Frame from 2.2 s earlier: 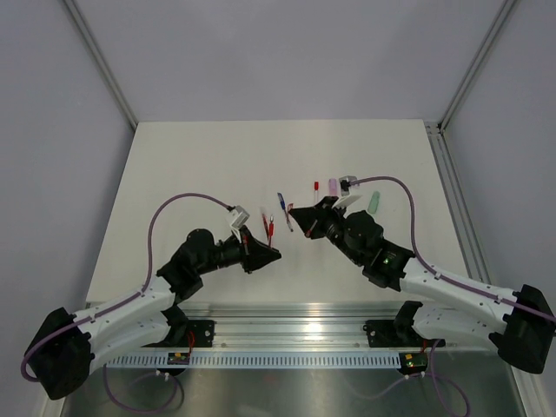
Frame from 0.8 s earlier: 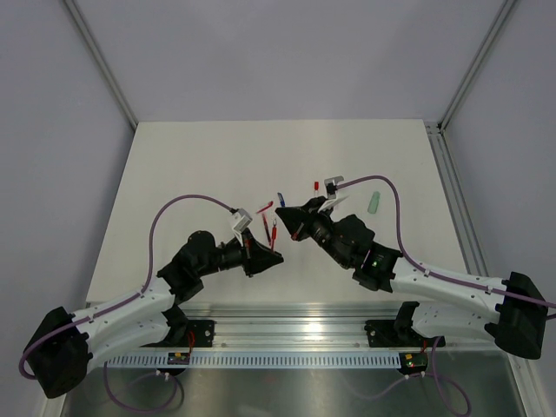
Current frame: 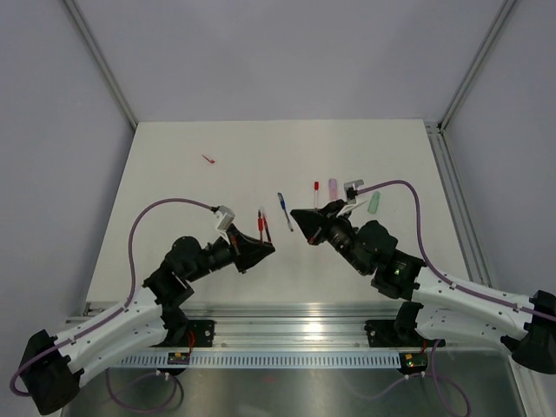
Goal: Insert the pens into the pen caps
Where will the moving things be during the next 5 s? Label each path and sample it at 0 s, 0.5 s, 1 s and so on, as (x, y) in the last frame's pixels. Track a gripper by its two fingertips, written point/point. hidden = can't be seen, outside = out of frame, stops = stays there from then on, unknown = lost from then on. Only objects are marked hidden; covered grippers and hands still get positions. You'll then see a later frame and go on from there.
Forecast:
red pen with clear barrel: (261, 235) (268, 235) (274, 236) (280, 237) (286, 238) (293, 239) (299, 239) (305, 240) (311, 241) (317, 242) (324, 243)
robot's left gripper: (273, 246)/(274, 247) (282, 238)/(282, 239) (296, 247)/(296, 248) (293, 235)/(304, 244) (267, 188)/(284, 188) (209, 144)/(221, 139) (200, 141)/(210, 139) (204, 140)/(211, 140) (202, 146)/(214, 147) (203, 152)/(211, 153) (201, 150)/(213, 153)
robot's right gripper: (293, 211)/(293, 211) (278, 230)/(291, 220) (278, 223)/(290, 217) (300, 213)/(300, 213) (332, 216)/(332, 216) (330, 225)/(330, 225) (323, 227)/(323, 227) (324, 226)/(324, 226) (327, 225)/(327, 225) (328, 226)/(328, 226) (322, 232)/(322, 232)

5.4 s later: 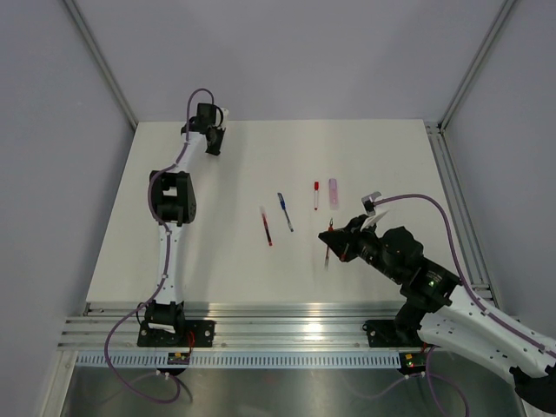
red pen with clear barrel: (328, 243) (327, 242) (323, 240) (319, 240) (319, 239) (318, 238) (316, 237) (314, 236) (311, 235) (308, 235) (306, 234)
small red pen cap: hidden hidden hidden (213, 147) (214, 147) (215, 147) (215, 147) (215, 148) (217, 151) (218, 154) (220, 156)
robot's left gripper: (208, 152)/(214, 153) (201, 152)/(208, 153) (205, 153)/(209, 153) (208, 153)/(209, 153) (209, 160)/(210, 160) (195, 126)/(213, 123) (200, 149)/(219, 138) (205, 144)/(222, 130) (212, 145)/(228, 129) (213, 145)/(228, 128) (216, 151)/(230, 135)
robot's right gripper: (323, 233)/(323, 233) (323, 231)/(323, 231) (316, 227)/(316, 227) (311, 231)/(311, 231) (311, 230)/(311, 230) (312, 230)/(312, 230) (308, 230)/(308, 230) (309, 228)/(309, 228) stops

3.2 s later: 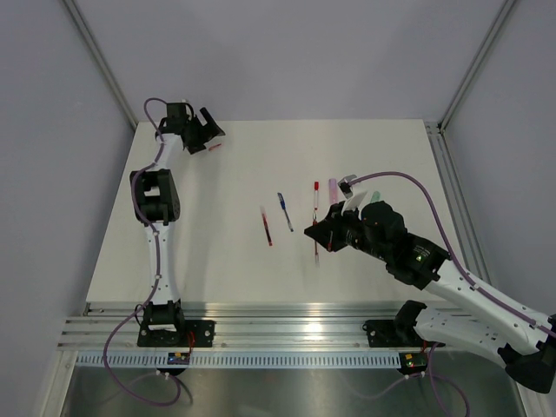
red pen with clear barrel: (315, 236) (313, 236) (310, 235) (307, 235) (305, 234) (302, 233) (299, 233) (296, 232) (294, 232) (291, 231) (288, 231)
small red pen cap: (215, 147) (216, 149) (218, 152) (219, 155) (221, 157) (222, 160) (224, 163) (225, 165) (227, 168) (228, 171) (230, 173)
robot's left gripper: (205, 147)/(222, 133) (208, 142)/(224, 127) (213, 145)/(227, 128) (214, 147)/(228, 130) (222, 154)/(237, 138) (228, 155)/(244, 139) (243, 161)/(260, 148) (244, 169)/(262, 157) (234, 144)/(253, 131) (233, 159)/(251, 146) (236, 161)/(254, 148)
robot's right gripper: (309, 229)/(309, 229) (310, 228)/(310, 228) (310, 227)/(310, 227) (311, 227)/(311, 227) (316, 231)/(316, 231) (317, 234)/(317, 234) (317, 236)/(317, 236) (319, 240)/(319, 240) (316, 242)/(316, 242) stops

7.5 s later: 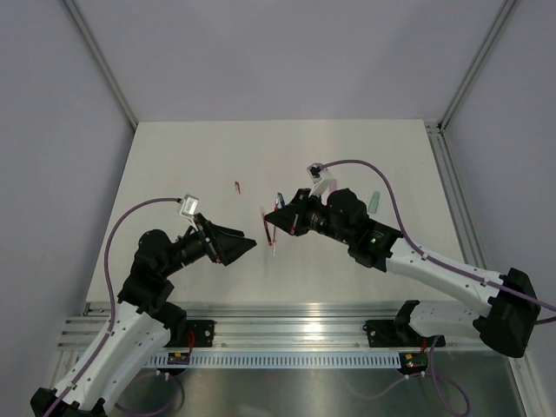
red pen with clear barrel: (275, 228) (270, 229) (266, 230) (262, 231) (258, 232) (253, 233) (249, 234) (245, 235) (241, 236) (237, 238) (232, 239)
small red pen cap: (237, 187) (244, 192) (251, 197) (258, 202) (265, 207) (271, 212) (278, 217) (285, 222) (292, 227) (299, 232) (306, 237)
robot's left gripper: (243, 233)/(255, 240) (248, 241)/(254, 247) (249, 246)/(250, 246) (211, 238)/(212, 239) (203, 238)/(205, 238) (206, 244)/(207, 244) stops
robot's right gripper: (269, 216)/(269, 216) (237, 223)/(237, 223) (232, 231)/(234, 230) (243, 202)/(250, 200) (237, 184)/(243, 183) (238, 189)/(248, 187) (237, 191)/(244, 190) (239, 190)/(242, 190) stops

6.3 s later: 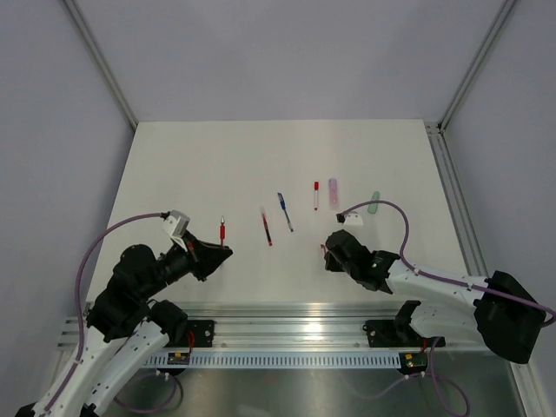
red pen with clear barrel: (222, 242) (225, 243) (225, 243) (222, 244) (222, 244) (222, 244) (227, 245) (232, 246) (237, 249) (241, 252) (242, 254)
small red pen cap: (323, 250) hidden hidden hidden hidden hidden (313, 250) (291, 237) (267, 224) (257, 223) (246, 223)
robot's left gripper: (230, 248)/(231, 249) (232, 250)/(233, 251) (232, 250)/(233, 251) (230, 250)/(231, 251) (229, 251)/(230, 252) (229, 251)/(230, 252) (231, 251)/(232, 253) (242, 252)/(243, 253) (244, 256)/(245, 257) (251, 263)/(251, 264) (250, 263)/(251, 264)
robot's right gripper: (326, 255)/(326, 255) (317, 263)/(317, 263) (310, 255)/(318, 255) (312, 256)/(319, 256) (314, 256)/(319, 256) (312, 254)/(317, 254) (317, 254)/(317, 254) (297, 234)/(297, 234) (269, 220)/(269, 220) (258, 215)/(258, 215) (248, 218)/(248, 218)

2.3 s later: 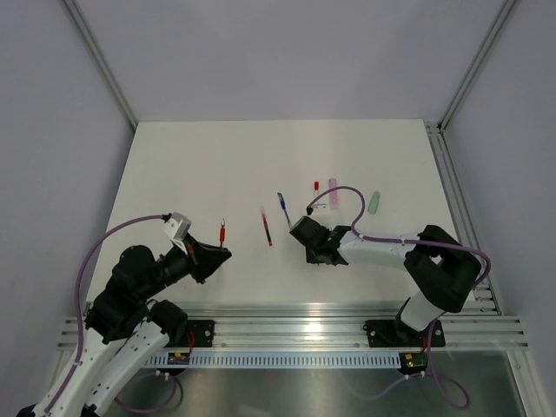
red pen with clear barrel: (222, 244) (222, 244) (231, 245) (234, 247) (241, 251) stops
small red pen cap: hidden hidden (311, 249) (272, 225) (263, 223) (251, 223) (246, 223) (246, 223) (245, 225) (243, 222) (245, 220)
robot's left gripper: (229, 251)/(230, 252) (229, 251)/(231, 252) (239, 253)/(240, 254) (241, 254)/(242, 255) (248, 259)/(249, 260) stops
robot's right gripper: (313, 255)/(318, 254) (313, 253)/(313, 253) (312, 242)/(312, 242) (275, 221)/(275, 221) (265, 218)/(265, 218) (249, 218)/(249, 218) (249, 215)/(249, 215) (249, 216)/(249, 216) (247, 220)/(247, 220) (245, 217)/(245, 217) (247, 215)/(247, 215)

